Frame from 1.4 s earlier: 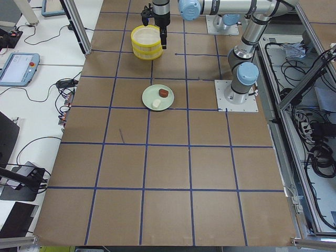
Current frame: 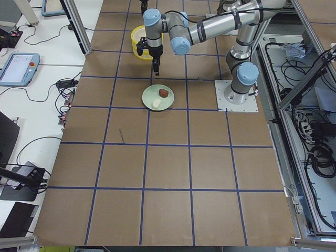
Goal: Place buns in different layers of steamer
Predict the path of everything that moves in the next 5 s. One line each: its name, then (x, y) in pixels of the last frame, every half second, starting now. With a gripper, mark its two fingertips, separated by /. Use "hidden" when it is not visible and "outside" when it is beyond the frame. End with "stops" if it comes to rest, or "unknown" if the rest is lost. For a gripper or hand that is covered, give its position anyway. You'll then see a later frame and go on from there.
white bun: (156, 103) (156, 103) (156, 103) (155, 103) (153, 101) (151, 100) (141, 85) (141, 69) (141, 53) (140, 47) hidden
yellow steamer layer: (146, 39) (146, 38) (146, 38) (147, 35) (147, 23) (147, 12) (148, 11) (148, 10) (148, 10) (147, 10) (145, 16)
robot's left gripper: (158, 78)/(158, 68) (155, 91)/(156, 82) (155, 100)/(156, 90) (157, 106)/(158, 96) (157, 107)/(158, 99) (152, 102)/(153, 101) (139, 72)/(139, 71) (139, 46)/(139, 45) (142, 43)/(142, 42) (143, 47)/(141, 39) (141, 61)/(140, 51)
robot's right gripper: (145, 24)/(146, 17) (147, 33)/(148, 26) (148, 33)/(149, 30) (149, 28)/(149, 27) (148, 13)/(148, 12) (147, 4)/(147, 4) (147, 2)/(147, 2) (148, 2)/(148, 2) (148, 3)/(148, 2) (148, 2)/(148, 2) (148, 8)/(148, 8)

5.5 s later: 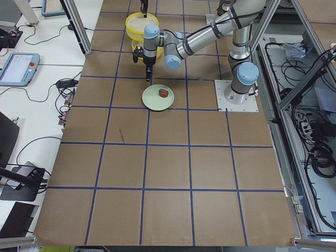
brown bun: (164, 93) (164, 93) (164, 93) (164, 93) (164, 93) (164, 93) (161, 88) (155, 80) (148, 65) (144, 51) (143, 46)
yellow steamer layer: (142, 27) (144, 33) (146, 37) stops
robot's left gripper: (151, 88)/(151, 79) (158, 101)/(159, 91) (156, 100)/(157, 90) (156, 96)/(156, 86) (158, 96)/(159, 86) (161, 97)/(162, 89) (159, 92)/(159, 91) (153, 82)/(153, 81) (145, 64)/(145, 63) (141, 47)/(141, 46) (143, 35)/(142, 34)
robot's right gripper: (146, 23)/(146, 22) (147, 29)/(148, 28) (149, 30)/(149, 29) (151, 30)/(151, 29) (151, 30)/(151, 29) (150, 30)/(150, 29) (150, 31)/(151, 30) (151, 31)/(151, 30) (148, 30)/(150, 24) (147, 14)/(149, 7) outside

